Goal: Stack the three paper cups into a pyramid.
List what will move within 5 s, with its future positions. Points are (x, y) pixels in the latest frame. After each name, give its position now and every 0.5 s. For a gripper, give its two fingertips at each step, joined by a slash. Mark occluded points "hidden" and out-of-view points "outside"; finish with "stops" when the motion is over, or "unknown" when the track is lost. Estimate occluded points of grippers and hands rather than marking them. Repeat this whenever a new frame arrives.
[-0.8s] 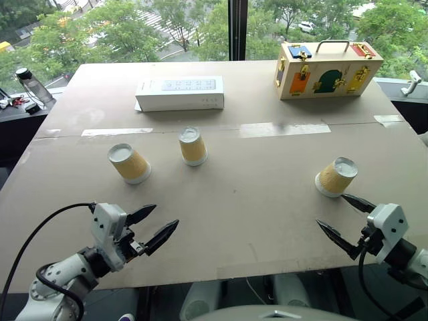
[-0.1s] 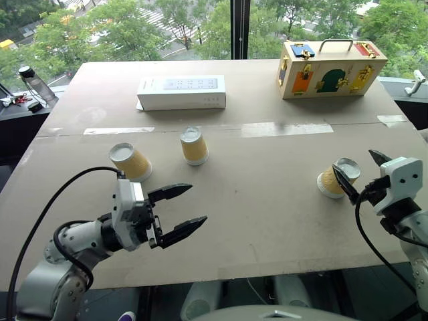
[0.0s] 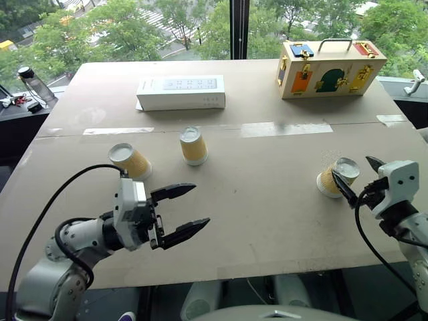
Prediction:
yellow paper cup: (338, 178) (338, 178) (296, 168) (263, 159) (256, 159) stops
yellow paper cup: (192, 146) (192, 146) (192, 146) (192, 146) (192, 146) (192, 146) (192, 146) (197, 149) (209, 157) (219, 159) (225, 160)
left gripper: (197, 185)/(211, 219) (206, 189)/(218, 226) (184, 191)/(201, 218) (155, 184)/(177, 205) (153, 179)/(175, 198) (159, 157)/(183, 170) (172, 136)/(196, 145) (185, 132)/(206, 141) (200, 139)/(216, 150) (212, 141)/(227, 154) (220, 142)/(234, 157)
right gripper: (365, 156)/(331, 170) (352, 159)/(327, 165) (302, 146)/(285, 160) (264, 137)/(249, 153) (257, 138)/(239, 157) (270, 135)/(251, 164) (298, 150)/(281, 187) (313, 162)/(294, 200) (315, 166)/(295, 203) (319, 174)/(297, 210) (322, 179)/(299, 214)

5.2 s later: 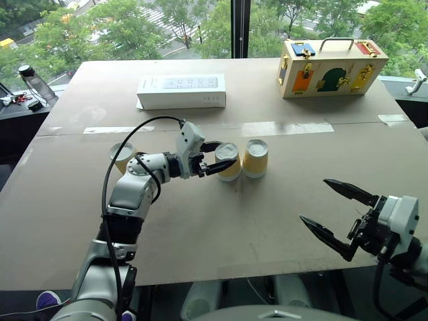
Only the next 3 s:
yellow paper cup: (130, 163) (130, 163) (130, 163) (130, 163) (153, 142) (206, 123) (239, 132)
left gripper: (223, 142)/(237, 160) (181, 149)/(201, 163) (129, 158)/(156, 163) (120, 153)/(148, 151) (142, 130)/(167, 133) (199, 109)/(219, 119) (240, 116)/(253, 131)
right gripper: (323, 180)/(299, 215) (314, 175)/(292, 212) (302, 170)/(284, 208) (298, 171)/(281, 210) (306, 173)/(287, 210) (322, 175)/(300, 210) (339, 179)/(312, 211)

